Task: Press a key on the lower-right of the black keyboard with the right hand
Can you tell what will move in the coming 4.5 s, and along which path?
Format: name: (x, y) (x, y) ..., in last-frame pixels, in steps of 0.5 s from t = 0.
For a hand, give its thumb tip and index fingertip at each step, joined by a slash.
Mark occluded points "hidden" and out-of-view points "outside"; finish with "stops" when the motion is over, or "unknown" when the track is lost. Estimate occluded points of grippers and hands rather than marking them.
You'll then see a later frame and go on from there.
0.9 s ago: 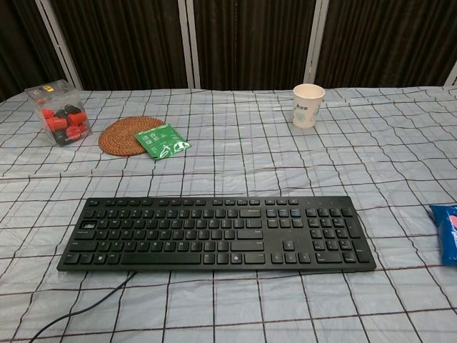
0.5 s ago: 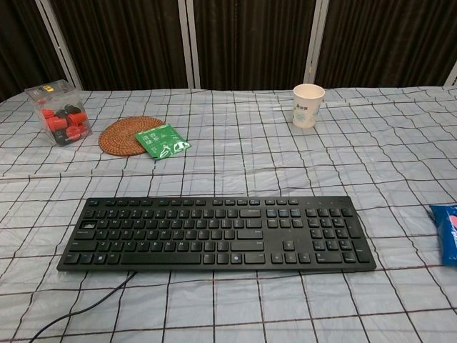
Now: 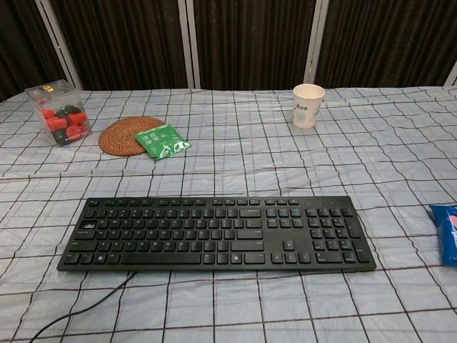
right robot hand: outside outside (403, 284)/(353, 227) (402, 291)/(356, 237) (404, 293)/(363, 245) (401, 301)/(362, 256) (394, 304)/(359, 260) (397, 267)/(361, 223) (401, 239)/(364, 195) outside

